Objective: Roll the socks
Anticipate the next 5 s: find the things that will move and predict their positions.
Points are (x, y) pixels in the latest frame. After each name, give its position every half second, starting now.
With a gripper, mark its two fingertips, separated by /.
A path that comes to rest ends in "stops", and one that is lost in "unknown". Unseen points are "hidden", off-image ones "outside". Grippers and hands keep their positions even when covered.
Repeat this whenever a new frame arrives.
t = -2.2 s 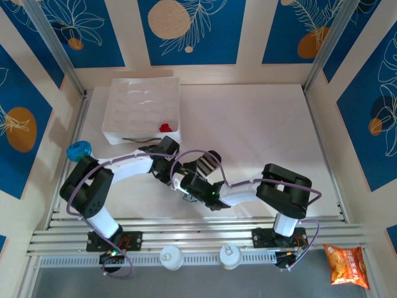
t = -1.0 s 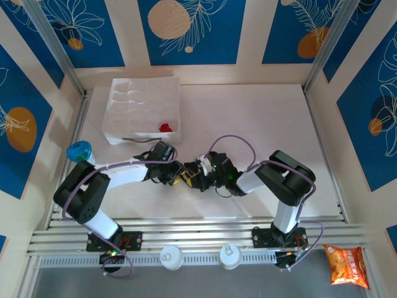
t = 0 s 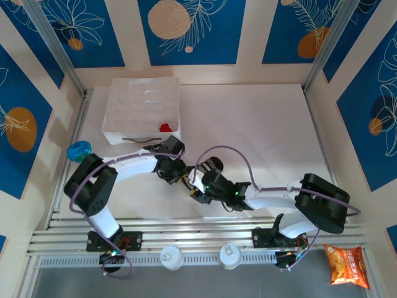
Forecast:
black and white striped socks: (202, 170) (202, 170) (202, 172) (207, 174) (207, 174) (199, 171) (180, 183) (182, 183) (184, 182) stops
robot's left gripper: (182, 178)/(184, 177) (183, 179)/(184, 177) (175, 183)/(185, 173) (178, 175)/(186, 167) (187, 178)/(195, 174) (184, 173)/(185, 172) (162, 189)/(163, 188) (167, 190)/(168, 189) (169, 190)/(170, 190) (169, 191)/(170, 190) (162, 193)/(175, 182)
robot's right gripper: (194, 190)/(200, 180) (186, 186)/(191, 177) (189, 184)/(190, 182) (195, 184)/(196, 183) (194, 183)/(196, 183) (187, 178)/(188, 176) (180, 181)/(184, 173) (184, 204)/(190, 197) (179, 201)/(184, 190) (177, 199)/(181, 189) (179, 194)/(179, 193)

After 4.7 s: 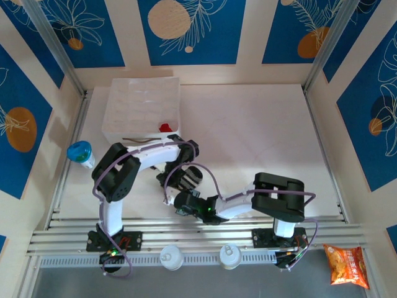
robot's left gripper: (168, 190)/(169, 189) (162, 184)/(177, 169) (166, 182)/(175, 175) (168, 187)/(177, 180) (176, 185)/(184, 180) (180, 181)/(181, 180) (168, 186)/(170, 184) (171, 188)/(174, 187) (172, 187)/(174, 186) (171, 186)/(174, 186) (173, 187)/(188, 179)
robot's right gripper: (177, 195)/(178, 193) (182, 195)/(183, 194) (183, 195)/(185, 194) (183, 192)/(184, 192) (183, 189)/(184, 189) (185, 191)/(191, 186) (189, 191)/(194, 183) (184, 201)/(191, 193) (176, 197)/(184, 189) (179, 191)/(179, 191) (182, 193)/(183, 193)

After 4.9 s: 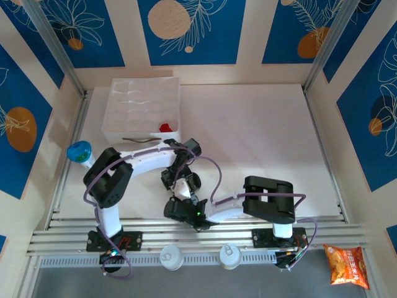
black and white striped socks: (186, 184) (185, 182) (184, 180) (182, 178) (171, 173) (171, 175) (171, 176) (172, 177) (166, 178) (163, 182) (162, 184)
robot's left gripper: (172, 187)/(184, 181) (172, 182)/(188, 171) (168, 186)/(180, 178) (177, 182)/(180, 180) (157, 177)/(158, 176) (164, 182)/(165, 181) (166, 183)/(167, 182) (167, 183)/(168, 182) (165, 182)/(166, 182) (162, 189)/(163, 188) (162, 189)/(163, 188)
robot's right gripper: (181, 193)/(182, 192) (182, 192)/(183, 192) (181, 191)/(182, 191) (181, 187)/(182, 187) (176, 189)/(182, 184) (176, 197)/(181, 189) (175, 193)/(180, 186) (169, 196)/(184, 179) (170, 186)/(183, 171) (165, 190)/(174, 179) (165, 190)/(169, 186)

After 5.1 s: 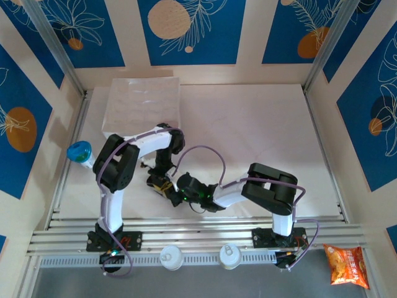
black and white striped socks: (162, 184) (169, 186) (169, 186) (170, 186) (177, 179) (178, 179) (176, 177) (173, 176) (171, 175) (170, 174) (172, 171)
robot's left gripper: (161, 189)/(162, 188) (156, 181)/(169, 168) (153, 189)/(163, 180) (164, 188)/(170, 182) (170, 183)/(175, 179) (171, 181)/(175, 179) (171, 180)/(176, 178) (167, 179)/(177, 174) (161, 180)/(175, 168) (151, 186)/(163, 173) (162, 187)/(173, 173)
robot's right gripper: (166, 189)/(167, 188) (173, 191)/(174, 191) (174, 190)/(175, 190) (174, 188)/(175, 188) (182, 190)/(190, 185) (181, 192)/(190, 181) (176, 185)/(183, 176) (178, 183)/(179, 181) (170, 186)/(172, 185) (175, 180)/(177, 179) (175, 179)/(177, 179)

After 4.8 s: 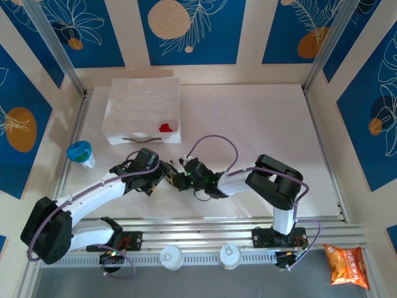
black and white striped socks: (170, 173) (174, 170) (177, 167) (178, 167) (181, 167) (185, 168) (182, 170) (167, 152) (145, 122) (149, 123) (152, 125)
robot's left gripper: (156, 186)/(167, 171) (170, 181)/(178, 171) (176, 178)/(184, 166) (175, 177)/(184, 165) (179, 176)/(186, 168) (182, 175)/(189, 169) (185, 172)/(190, 166) (167, 157)/(172, 151) (141, 119)/(146, 115) (142, 121)/(148, 119) (147, 128)/(152, 127)
robot's right gripper: (175, 179)/(177, 179) (178, 178)/(180, 178) (182, 174)/(184, 174) (183, 174)/(184, 174) (183, 174)/(185, 174) (182, 173)/(190, 174) (203, 173)/(213, 173) (212, 164)/(222, 162) (208, 152)/(218, 148) (210, 154)/(219, 150) (213, 155)/(221, 152)

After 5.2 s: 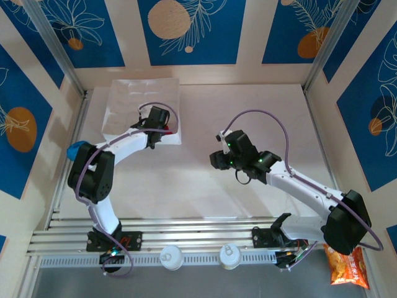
black and white striped socks: (152, 125) (150, 127) (150, 127) (150, 127) (150, 128) (150, 128) (149, 130) (148, 133) stops
red rolled socks: (166, 130) (165, 133) (164, 134) (164, 134) (164, 134) (164, 134) (164, 135) (164, 138) stops
robot's left gripper: (147, 128)/(152, 127) (145, 132)/(159, 128) (142, 134)/(158, 129) (149, 133)/(154, 129) (143, 121)/(146, 119) (143, 128)/(144, 126) (145, 133)/(146, 131) (140, 125)/(144, 119) (144, 126)/(147, 124) (142, 134)/(143, 133) (141, 136)/(143, 135)

